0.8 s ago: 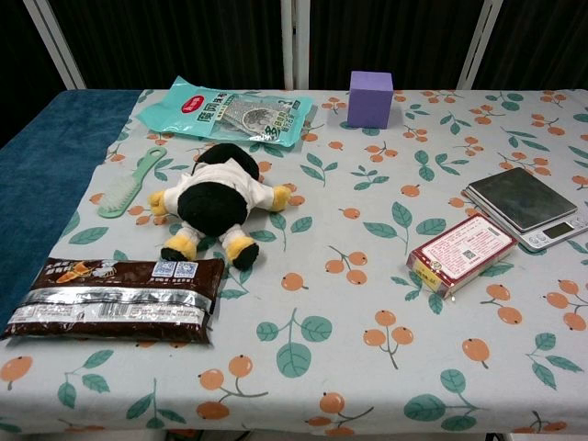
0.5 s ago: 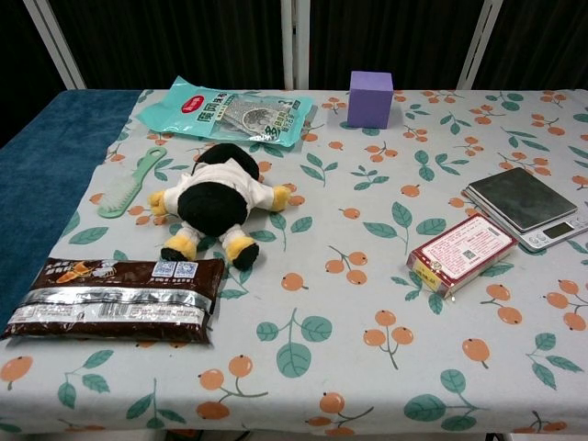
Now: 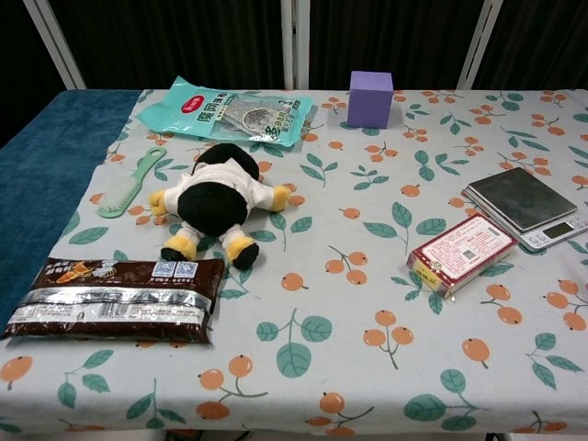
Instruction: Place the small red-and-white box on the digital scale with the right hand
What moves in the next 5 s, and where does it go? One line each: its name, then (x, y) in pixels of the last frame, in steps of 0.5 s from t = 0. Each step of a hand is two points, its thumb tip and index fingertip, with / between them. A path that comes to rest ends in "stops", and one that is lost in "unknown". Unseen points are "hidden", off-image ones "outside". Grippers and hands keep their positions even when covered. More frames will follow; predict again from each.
small red-and-white box: (461, 255) (461, 255) (461, 255) (461, 255) (461, 255) (461, 255) (458, 253) (452, 250) (462, 228) (491, 189) (518, 184)
right hand: outside outside (586, 265)/(537, 238) (580, 266)/(530, 241) (572, 265)/(520, 229) (535, 259)/(469, 181) (474, 284)/(398, 209) (458, 278)/(393, 218) (461, 256)/(410, 200) (486, 215)/(444, 168) (515, 209)/(475, 165)

